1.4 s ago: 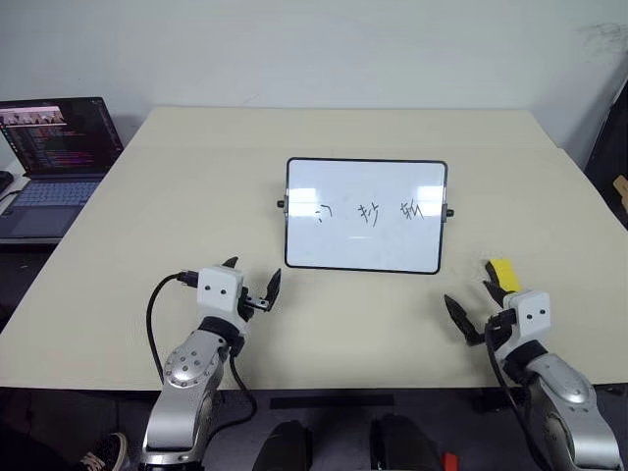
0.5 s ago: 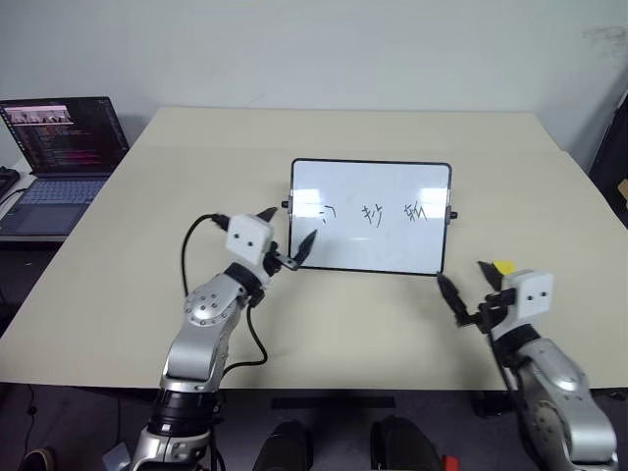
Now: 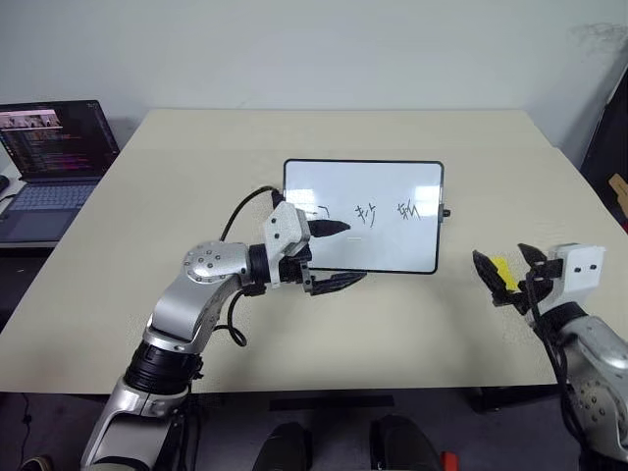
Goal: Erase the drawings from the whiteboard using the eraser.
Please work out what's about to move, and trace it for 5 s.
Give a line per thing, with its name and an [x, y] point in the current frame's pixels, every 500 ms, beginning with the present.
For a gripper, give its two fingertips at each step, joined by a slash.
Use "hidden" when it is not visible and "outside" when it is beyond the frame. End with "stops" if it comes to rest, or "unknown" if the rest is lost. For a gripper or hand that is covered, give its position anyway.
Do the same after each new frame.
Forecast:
yellow and black eraser: [502, 275] [503, 273] [503, 272] [490, 268] [423, 255] [342, 227] [323, 194] [328, 201] [328, 214] [324, 210] [323, 206]
left gripper: [350, 227]/[367, 274] [348, 233]/[364, 280] [346, 240]/[360, 286] [333, 240]/[349, 284] [279, 217]/[307, 251] [250, 210]/[282, 237] [253, 215]/[286, 241] [255, 213]/[288, 240] [257, 213]/[290, 240] [258, 214]/[291, 240] [262, 215]/[295, 241]
right gripper: [474, 250]/[518, 244] [480, 254]/[515, 249] [485, 259]/[513, 253] [474, 259]/[497, 252] [404, 251]/[426, 239] [328, 228]/[345, 212] [312, 198]/[329, 182] [318, 206]/[334, 190] [319, 220]/[334, 203] [315, 217]/[330, 199] [313, 212]/[329, 195]

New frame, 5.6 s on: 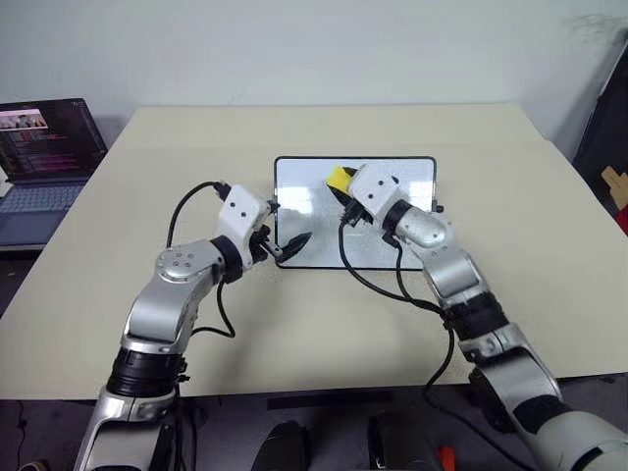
yellow and black eraser: [341, 183] [369, 220] [365, 216] [361, 212] [352, 217] [366, 217] [361, 230] [365, 220] [370, 211] [421, 205] [447, 262]
left gripper: [280, 205]/[312, 233] [299, 203]/[328, 234] [296, 206]/[325, 235] [293, 209]/[323, 236] [290, 212]/[321, 237] [291, 212]/[322, 237] [293, 211]/[324, 235] [295, 210]/[325, 235] [296, 210]/[327, 235] [311, 212]/[341, 240] [333, 210]/[359, 243]
right gripper: [328, 185]/[344, 168] [354, 222]/[371, 204] [351, 219]/[368, 202] [349, 215]/[365, 199] [341, 221]/[357, 205] [355, 221]/[370, 205] [350, 235]/[367, 219] [355, 225]/[371, 209] [359, 216]/[376, 199] [404, 204]/[428, 194] [430, 259]/[453, 249]

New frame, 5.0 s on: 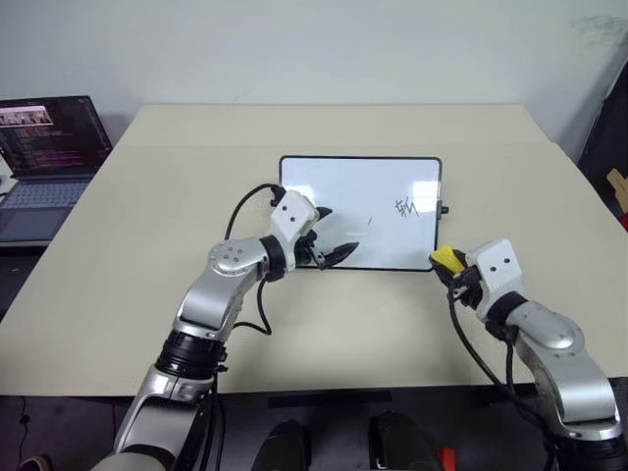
yellow and black eraser: [447, 262] [423, 236] [412, 209] [405, 209] [420, 198] [413, 206] [414, 221] [410, 211] [411, 209] [419, 224] [409, 212]
right gripper: [430, 259]/[453, 249] [408, 235]/[430, 223] [398, 211]/[419, 198] [393, 213]/[412, 198] [408, 203]/[427, 188] [402, 211]/[419, 196] [404, 226]/[421, 211] [399, 215]/[416, 201] [400, 214]/[418, 199] [408, 229]/[426, 214] [398, 216]/[416, 201]

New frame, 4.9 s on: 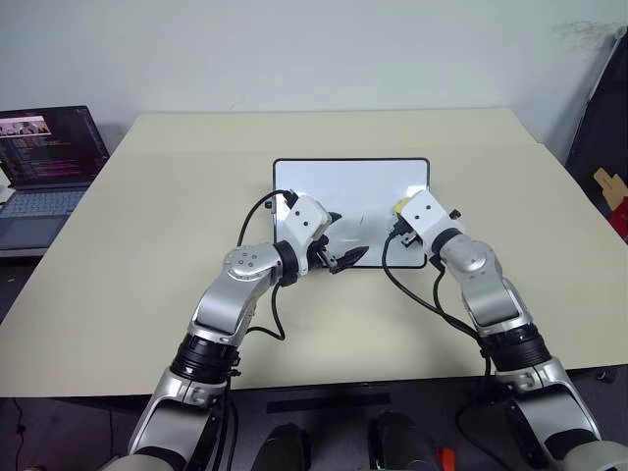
yellow and black eraser: [407, 211] [416, 217] [410, 209] [407, 184] [407, 227] [387, 196] [381, 216] [375, 236] [390, 217] [470, 242] [486, 258]
left gripper: [341, 216]/[369, 247] [339, 217]/[367, 247] [339, 217]/[366, 247] [337, 216]/[364, 247] [336, 215]/[363, 246] [333, 215]/[361, 245] [329, 213]/[358, 242] [329, 213]/[358, 243] [332, 214]/[361, 243] [373, 226]/[392, 266] [404, 241]/[414, 288]
right gripper: [396, 215]/[414, 200] [405, 221]/[423, 206] [398, 211]/[417, 198] [394, 186]/[414, 174] [394, 228]/[413, 215] [374, 199]/[392, 184] [370, 220]/[384, 204] [365, 240]/[375, 223] [377, 220]/[393, 205] [455, 239]/[479, 232] [474, 252]/[497, 246]

